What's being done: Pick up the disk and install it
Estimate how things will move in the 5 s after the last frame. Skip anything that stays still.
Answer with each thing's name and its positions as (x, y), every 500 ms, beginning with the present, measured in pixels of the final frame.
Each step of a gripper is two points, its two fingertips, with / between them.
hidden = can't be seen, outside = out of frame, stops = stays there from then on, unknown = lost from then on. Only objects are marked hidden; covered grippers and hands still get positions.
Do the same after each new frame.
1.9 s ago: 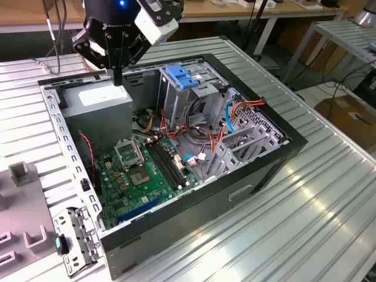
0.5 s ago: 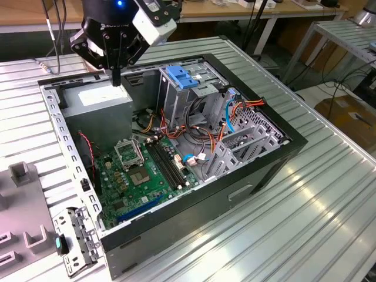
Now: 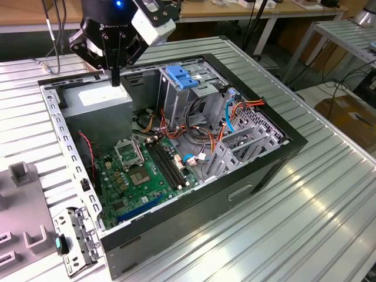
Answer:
gripper: (117, 85)/(116, 85) (116, 85)/(115, 85) (116, 85)/(115, 85) (115, 85)/(114, 86) (114, 86)/(113, 86) (112, 86)/(111, 86) (107, 87)/(106, 87) (101, 88)/(101, 88) (98, 89)/(97, 89) (94, 90)/(93, 90) (91, 91)/(90, 91)

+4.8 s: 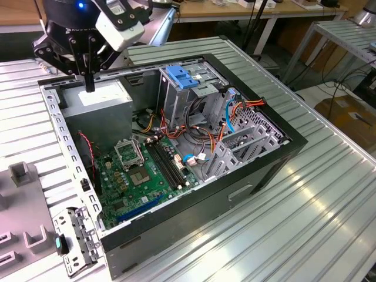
gripper: (92, 91)/(91, 91) (89, 91)/(88, 92) (85, 92)/(85, 93) (83, 93)/(82, 93) (80, 94)/(79, 94) (75, 95)/(74, 95) (72, 96)/(71, 96) (69, 97)/(68, 97) (66, 98)/(65, 98) (63, 99)/(62, 99) (60, 100)/(59, 100)

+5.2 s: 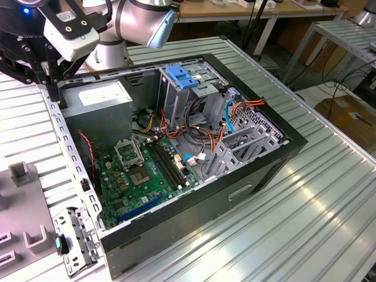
gripper: (58, 100)/(57, 100) (55, 101)/(54, 101) (51, 102)/(50, 103) (48, 103)/(47, 103) (45, 104)/(44, 104) (41, 105)/(40, 106) (38, 106)/(37, 107) (34, 108)/(33, 108) (30, 109)/(29, 109) (26, 110)/(25, 110) (23, 111)/(21, 111)

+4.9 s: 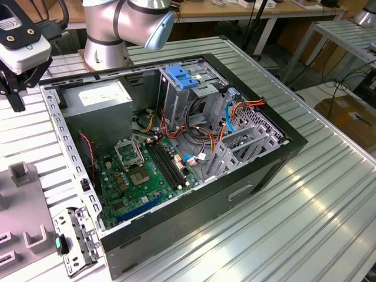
gripper: (23, 111)/(22, 111) (20, 112)/(19, 112) (15, 113)/(14, 113) (4, 115)/(3, 115) outside outside outside outside outside outside outside

